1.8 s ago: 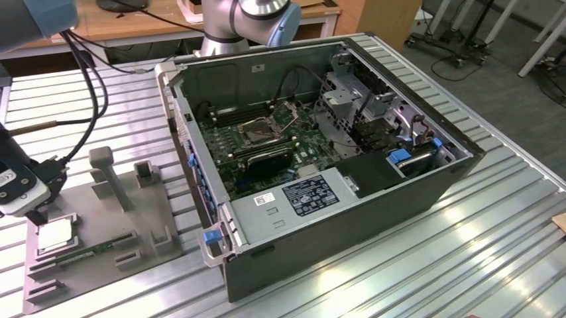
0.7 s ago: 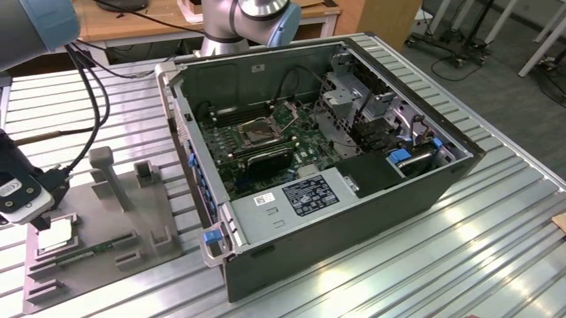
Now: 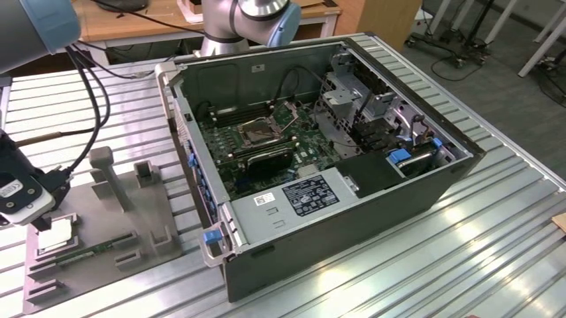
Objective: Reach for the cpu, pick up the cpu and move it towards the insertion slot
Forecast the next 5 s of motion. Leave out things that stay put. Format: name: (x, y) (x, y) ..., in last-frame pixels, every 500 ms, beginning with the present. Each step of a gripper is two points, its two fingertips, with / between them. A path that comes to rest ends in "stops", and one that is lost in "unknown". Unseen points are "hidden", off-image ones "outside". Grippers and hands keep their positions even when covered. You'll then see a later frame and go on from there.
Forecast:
robot gripper: (42, 231)/(49, 228) (42, 231)/(49, 228) (42, 231)/(49, 229) (40, 232)/(50, 228) (37, 234)/(54, 227) (30, 235)/(60, 225) (23, 237)/(66, 223) (23, 237)/(66, 223) (24, 237)/(67, 223) stops

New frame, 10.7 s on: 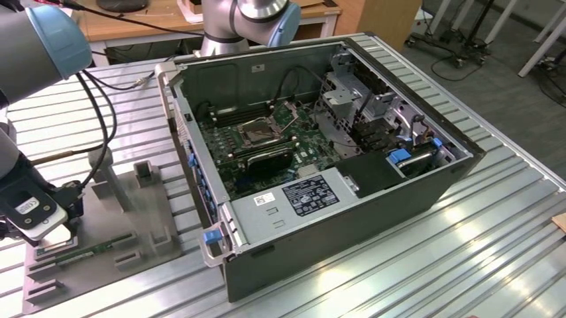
square silver CPU: (55, 234) (53, 233) (52, 232) (49, 229) (46, 226) (44, 225) (44, 224) stops
robot gripper: (36, 245)/(73, 232) (34, 244)/(72, 231) (33, 242)/(71, 229) (29, 241)/(68, 227) (26, 238)/(66, 224) (24, 237)/(65, 223) (24, 237)/(65, 222) stops

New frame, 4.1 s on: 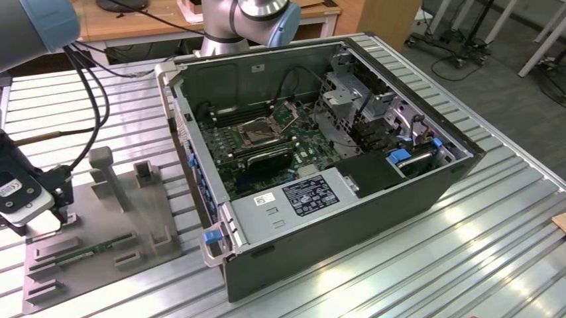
square silver CPU: (42, 223) (42, 222) (41, 221) (41, 220) (41, 220) (40, 219) (39, 218) (38, 217) stops
robot gripper: (22, 235)/(64, 221) (21, 234)/(63, 220) (21, 233)/(63, 219) (20, 233)/(63, 219) (20, 233)/(63, 219) (20, 232)/(62, 218) (18, 231)/(61, 217) (16, 230)/(60, 216) stops

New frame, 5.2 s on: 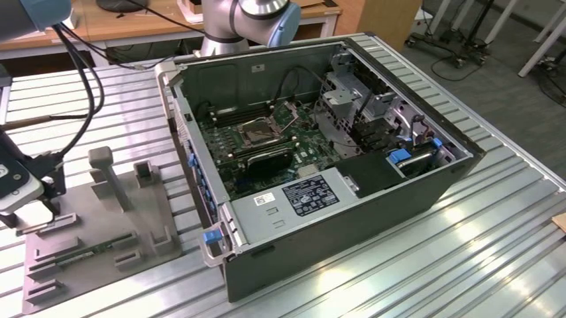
square silver CPU: (34, 214) (33, 213) (32, 213) (31, 212) (31, 212) (30, 211) (30, 211) (29, 210) (27, 208) (25, 206) (23, 205)
robot gripper: (12, 227)/(57, 213) (12, 227)/(56, 212) (11, 226)/(55, 212) (10, 226)/(54, 211) (10, 225)/(54, 211) (9, 225)/(53, 211) (9, 224)/(53, 210) (8, 224)/(52, 210) (6, 222)/(51, 208) (4, 220)/(50, 206) (2, 218)/(48, 204)

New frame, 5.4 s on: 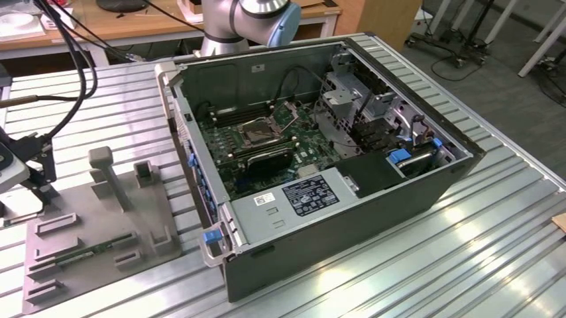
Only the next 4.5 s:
square silver CPU: (21, 203) (21, 203) (20, 202) (19, 200) (18, 199) (18, 199) (17, 198) (16, 196) (12, 193) (9, 189)
robot gripper: (1, 216)/(47, 202) (0, 216)/(46, 202) (0, 215)/(46, 201) (0, 214)/(45, 200) (0, 213)/(44, 199) (0, 213)/(43, 199) (0, 212)/(43, 198) (0, 211)/(42, 197) (0, 209)/(39, 194) (0, 205)/(36, 191)

